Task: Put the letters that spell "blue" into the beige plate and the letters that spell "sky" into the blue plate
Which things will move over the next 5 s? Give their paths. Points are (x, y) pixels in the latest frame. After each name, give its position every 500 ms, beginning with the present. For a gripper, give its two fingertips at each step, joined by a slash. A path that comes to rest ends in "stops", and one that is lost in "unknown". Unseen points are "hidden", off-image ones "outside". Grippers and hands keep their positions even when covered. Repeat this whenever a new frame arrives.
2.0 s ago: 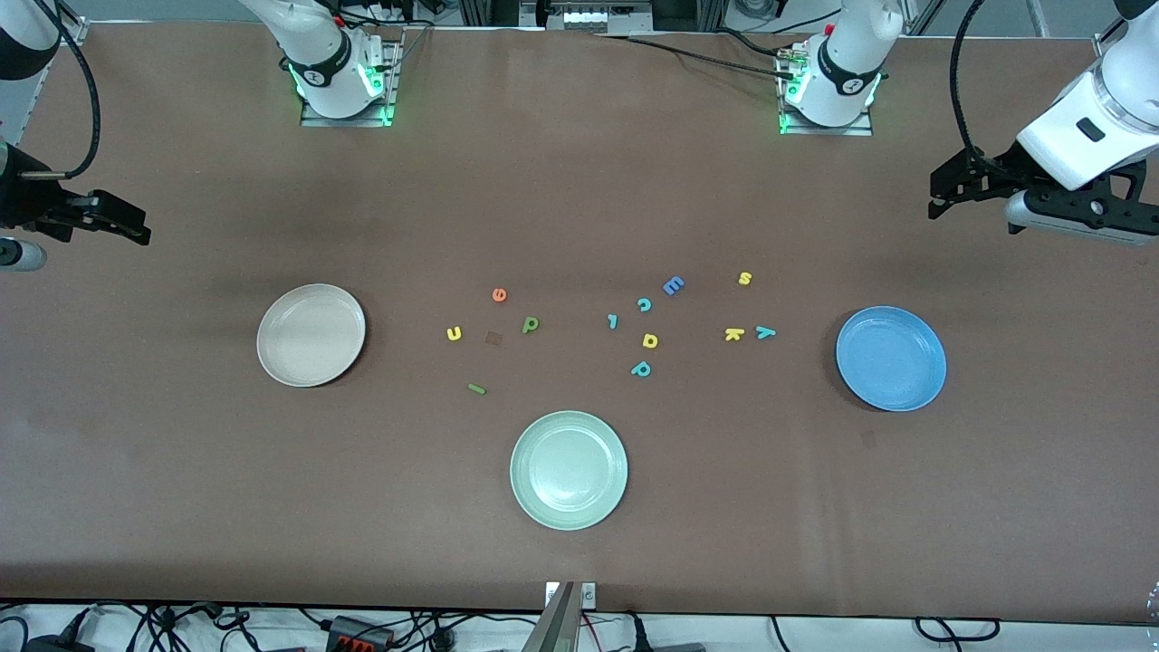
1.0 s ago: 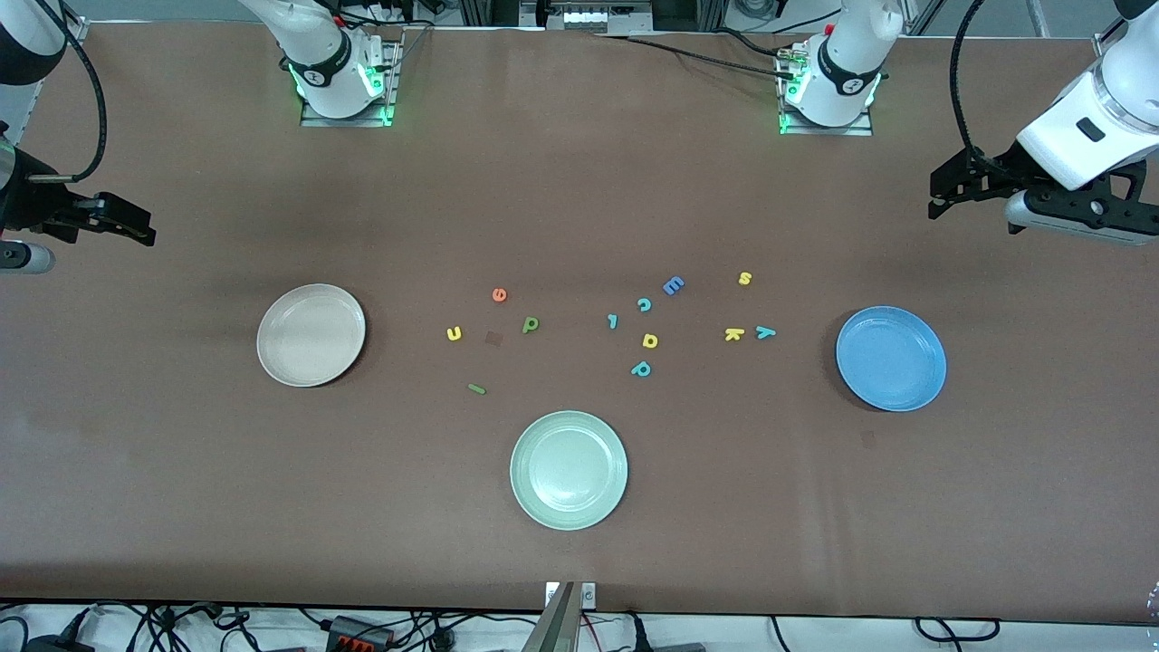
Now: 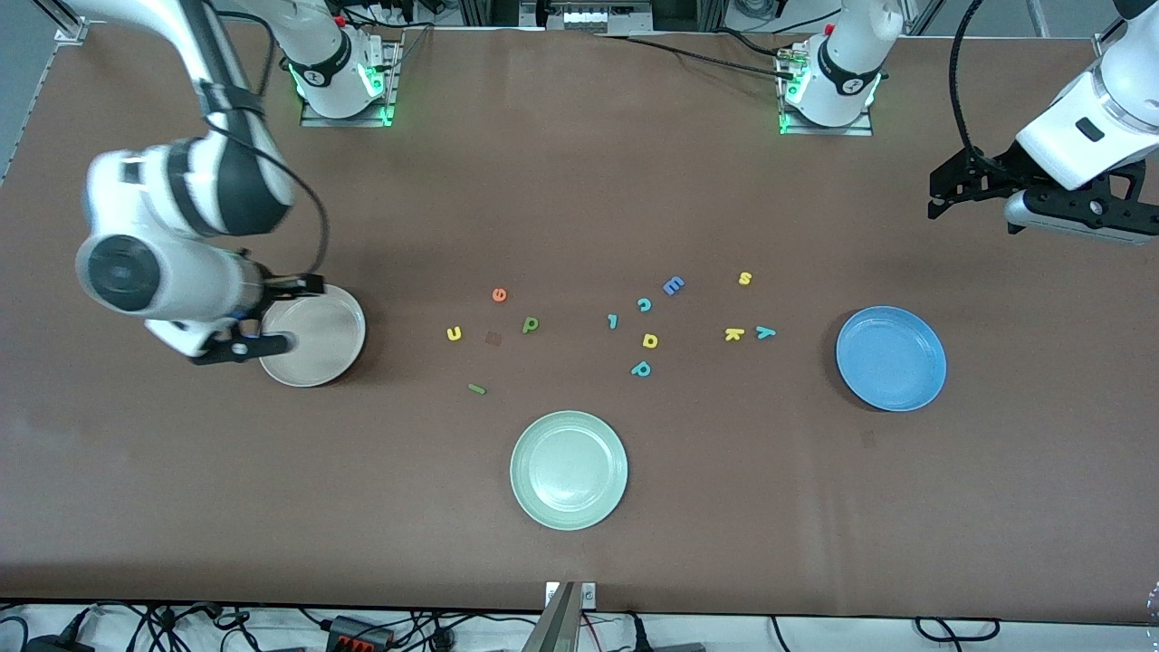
robot's left gripper: (932, 213)/(1005, 227) (932, 213)/(1005, 227) (899, 217)/(968, 234) (809, 268)/(862, 292) (769, 319)/(799, 363) (731, 323)/(744, 369) (729, 317)/(734, 353) (730, 318)/(733, 345) (729, 321)/(732, 342) (729, 328)/(730, 339) (768, 325)/(772, 337)
robot's right gripper: (251, 297)/(309, 290) (378, 307)/(430, 304) (405, 318)/(455, 318) (416, 321)/(465, 321) (433, 330)/(479, 329) (432, 335)/(472, 335) (434, 335)/(470, 335) (446, 336)/(459, 336) (407, 346)/(421, 347) (309, 338)/(323, 340) (309, 325)/(329, 329)

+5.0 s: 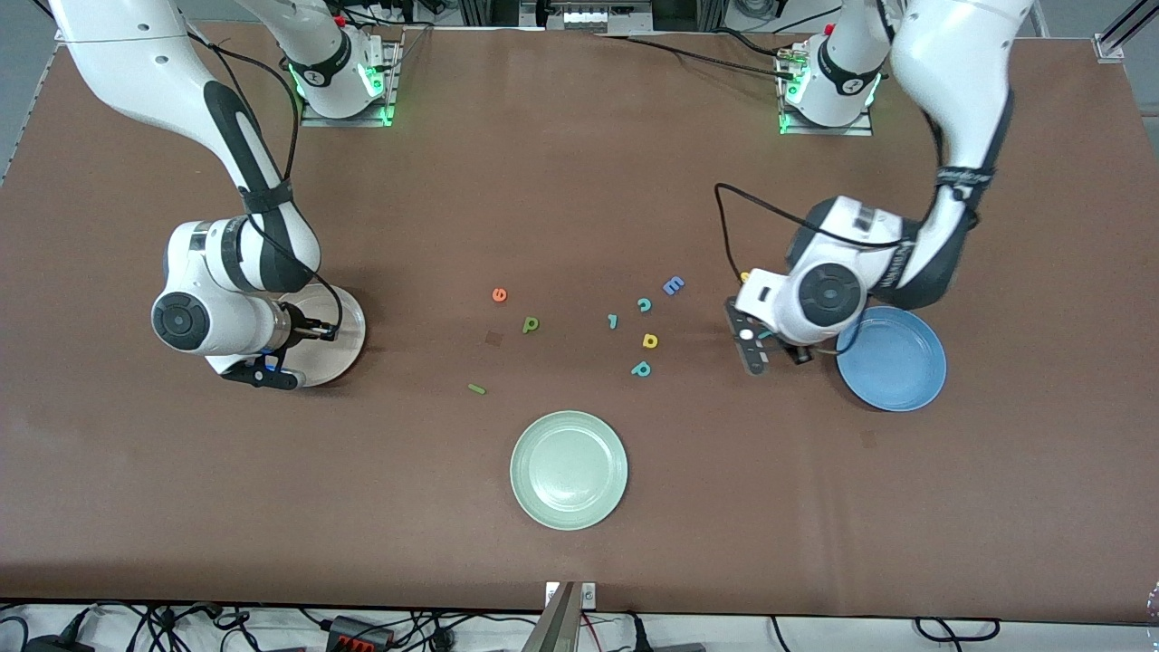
orange letter e: (500, 295) (500, 295) hidden hidden hidden hidden hidden hidden hidden (350, 344) hidden
robot's left gripper: (775, 323)/(780, 335) (860, 326)/(869, 335) (871, 330)/(883, 339) (822, 315)/(862, 338) (774, 312)/(818, 330) (748, 320)/(793, 330) (752, 326)/(799, 332) (753, 330)/(788, 335) (761, 332)/(779, 335) (774, 337)/(792, 340) (862, 345)/(881, 350)
robot's right gripper: (308, 326)/(331, 330) (372, 318)/(421, 320) (454, 298)/(500, 303) (475, 291)/(517, 301) (482, 294)/(511, 301) (492, 297)/(508, 301) (480, 312)/(493, 316) (324, 333)/(338, 336) (312, 327)/(326, 329) (313, 334)/(347, 338) (417, 328)/(468, 326)

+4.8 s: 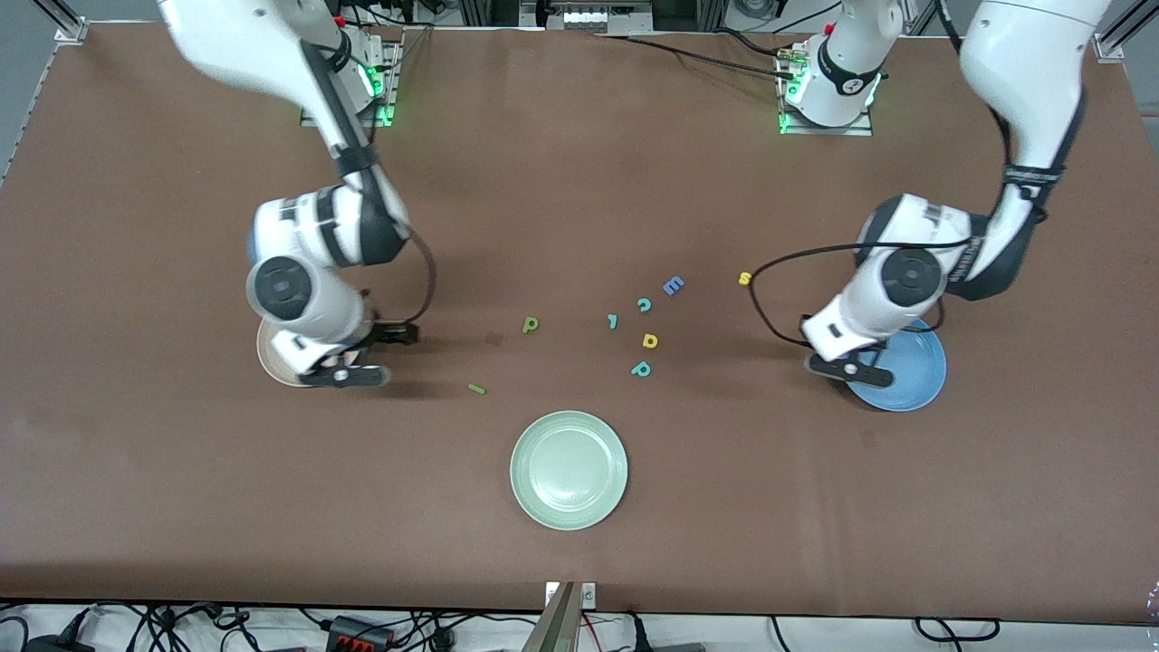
robot's left gripper: (820, 343)/(840, 347) (855, 341)/(883, 348) (782, 306)/(832, 317) (733, 268)/(776, 288) (726, 260)/(764, 281) (729, 266)/(757, 282) (733, 270)/(751, 281) (738, 274)/(747, 279) (760, 286)/(770, 291) (823, 309)/(835, 313) (888, 335)/(899, 340)
robot's right gripper: (358, 339)/(409, 339) (458, 316)/(506, 321) (502, 314)/(547, 322) (505, 319)/(538, 326) (512, 324)/(539, 329) (517, 326)/(535, 329) (520, 328)/(533, 330) (417, 350)/(431, 351) (312, 337)/(326, 336) (271, 331)/(288, 330) (302, 350)/(351, 344)

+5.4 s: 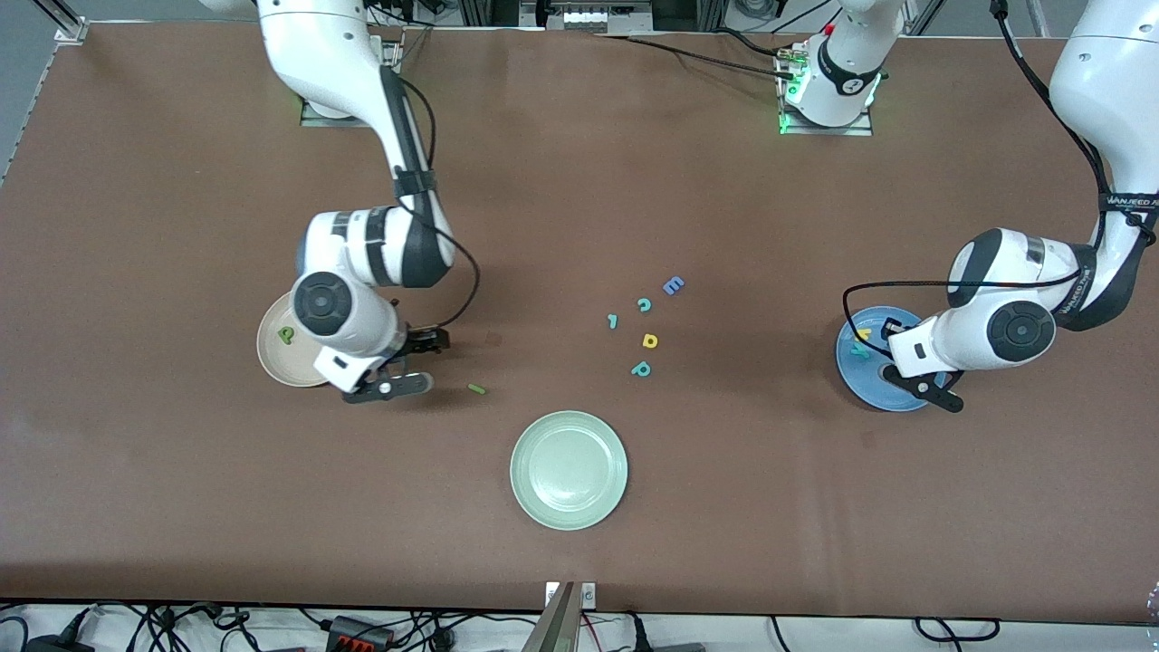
robot's left gripper: (892, 341)/(913, 351) (875, 329)/(923, 354) (885, 315)/(944, 335) (897, 298)/(965, 312) (936, 280)/(1007, 281) (960, 253)/(1030, 253) (960, 247)/(1031, 252) (960, 247)/(1031, 252) (943, 244)/(1015, 252) stops
robot's right gripper: (384, 356)/(434, 348) (438, 372)/(482, 351) (458, 391)/(487, 364) (462, 396)/(487, 372) (465, 394)/(480, 379) (468, 393)/(479, 382) (470, 391)/(477, 384) (469, 389)/(473, 385) (378, 382)/(383, 380) (297, 334)/(302, 332) (288, 321)/(293, 320)

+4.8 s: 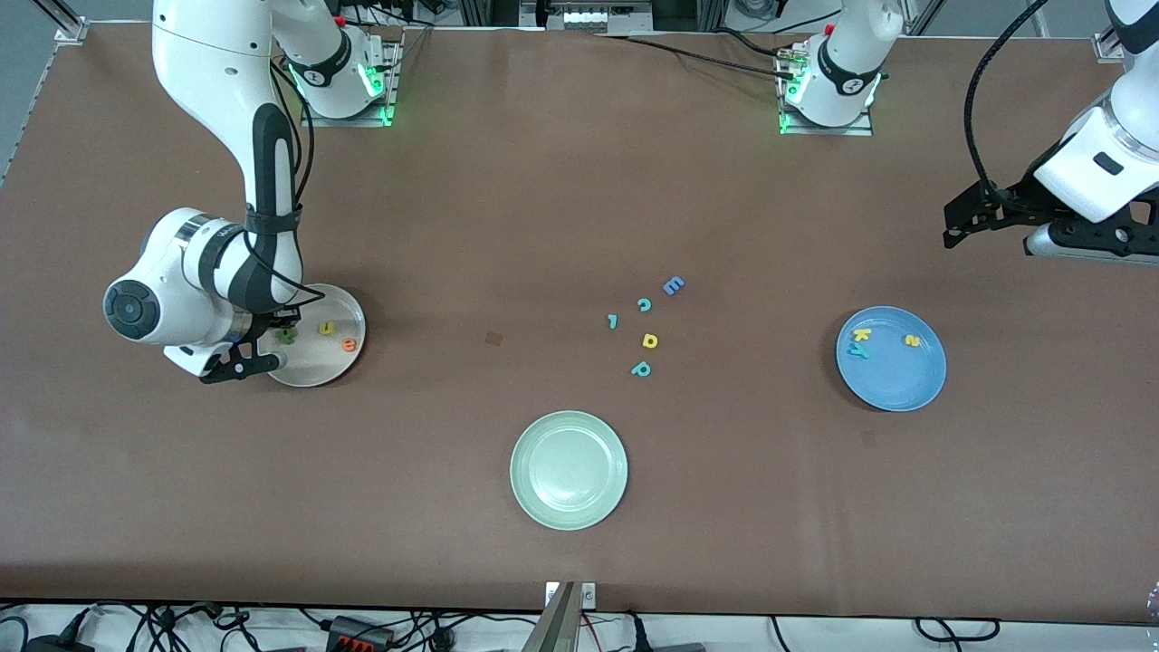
robot's right gripper: (285, 323)/(289, 321) (292, 323)/(304, 320) (263, 338)/(309, 327) (276, 364)/(325, 355) (268, 348)/(324, 343) (171, 328)/(237, 325) (27, 294)/(99, 301) (33, 270)/(108, 274) (57, 239)/(130, 243) (65, 233)/(137, 236) (67, 234)/(139, 237)

